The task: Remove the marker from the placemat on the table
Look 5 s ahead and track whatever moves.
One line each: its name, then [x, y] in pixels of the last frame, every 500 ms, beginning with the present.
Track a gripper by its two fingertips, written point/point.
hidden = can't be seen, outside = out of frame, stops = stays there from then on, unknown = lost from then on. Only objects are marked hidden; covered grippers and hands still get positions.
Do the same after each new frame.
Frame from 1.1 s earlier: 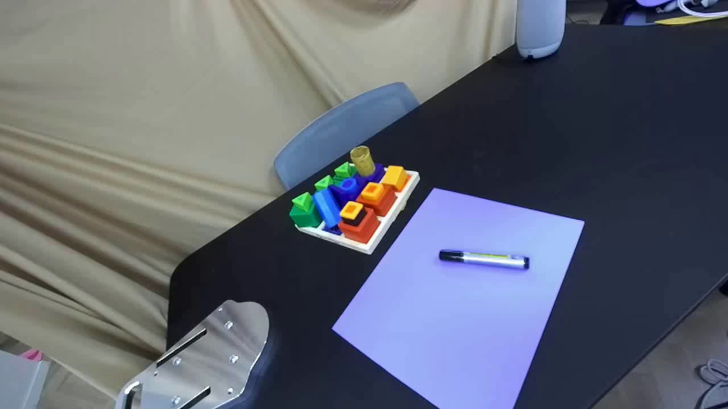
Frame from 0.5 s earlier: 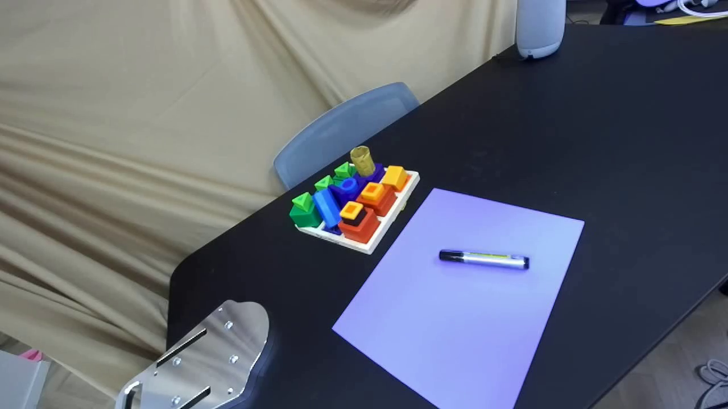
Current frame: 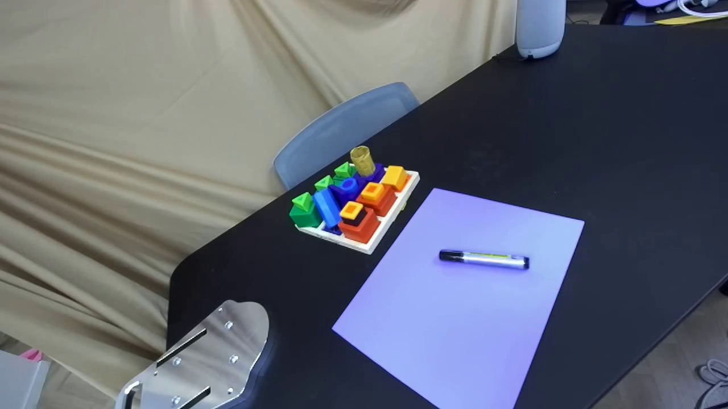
black robot gripper: outside outside [519, 42]/[534, 12] [478, 109]/[497, 62] [457, 212]/[476, 156] [461, 219]/[480, 164] [479, 244]/[496, 192] [478, 261]/[494, 211] [470, 274]/[485, 226] [464, 279]/[476, 240] [462, 267]/[467, 251]

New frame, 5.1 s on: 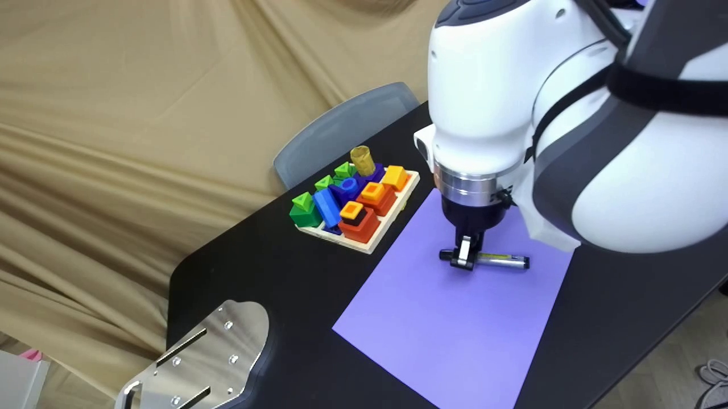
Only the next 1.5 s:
black and silver marker: [485, 259] [495, 214] [532, 177] [565, 165]
black robot gripper: [462, 266]/[466, 252] [470, 216]/[475, 203] [506, 176]/[511, 164] [538, 161]/[545, 150]

